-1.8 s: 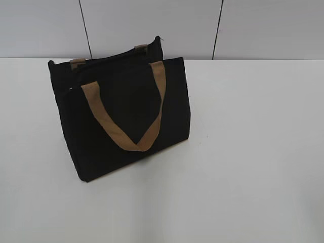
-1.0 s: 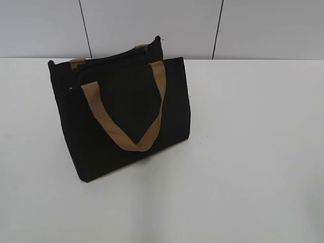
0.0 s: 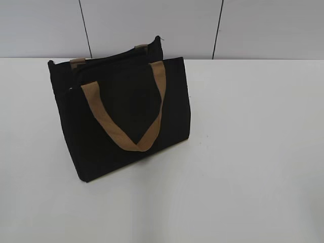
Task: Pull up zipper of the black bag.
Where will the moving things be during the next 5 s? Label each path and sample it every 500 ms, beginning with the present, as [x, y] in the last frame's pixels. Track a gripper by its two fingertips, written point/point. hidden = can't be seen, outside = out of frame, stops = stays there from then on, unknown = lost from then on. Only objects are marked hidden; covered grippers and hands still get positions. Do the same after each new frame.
robot's left gripper: outside outside outside/[9, 111] [30, 115]/[49, 131] [59, 123]/[71, 138] [70, 123]/[80, 136] [79, 118]/[84, 126] [78, 119]/[82, 126] [78, 126]/[85, 135] [79, 125]/[81, 126] [61, 100]/[62, 101]

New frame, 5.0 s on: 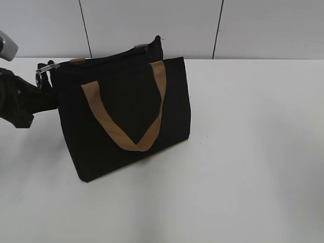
robot's left gripper: [61, 100]/[62, 101] [49, 87]/[50, 88] [42, 75]/[43, 76] [23, 53]/[24, 54] [17, 45]/[18, 46] [17, 45]/[18, 46] [17, 45]/[18, 46] [17, 45]/[18, 46] [17, 45]/[18, 46] [15, 55]/[16, 56] [12, 70]/[14, 71]
robot's right gripper: outside [312, 25]/outside [156, 26]/[170, 15] [71, 63]/[87, 52] [50, 74]/[64, 64] [57, 69]/[68, 56] [62, 78]/[72, 65] [64, 84]/[73, 72] [67, 80]/[70, 76] [68, 73]/[68, 73] [94, 63]/[94, 63]

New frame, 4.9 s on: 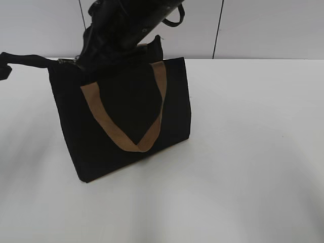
robot's left gripper: [11, 66]/[12, 67] [12, 76]/[13, 77] [6, 84]/[7, 85] [7, 83]/[8, 85] outside/[27, 82] outside/[25, 53] outside outside outside outside outside
robot's right gripper: [87, 65]/[87, 65] [129, 51]/[129, 51] [171, 43]/[171, 43] [180, 44]/[183, 42] [183, 31]/[199, 18] [229, 27]/[250, 13] [290, 21]/[314, 11] outside outside outside outside

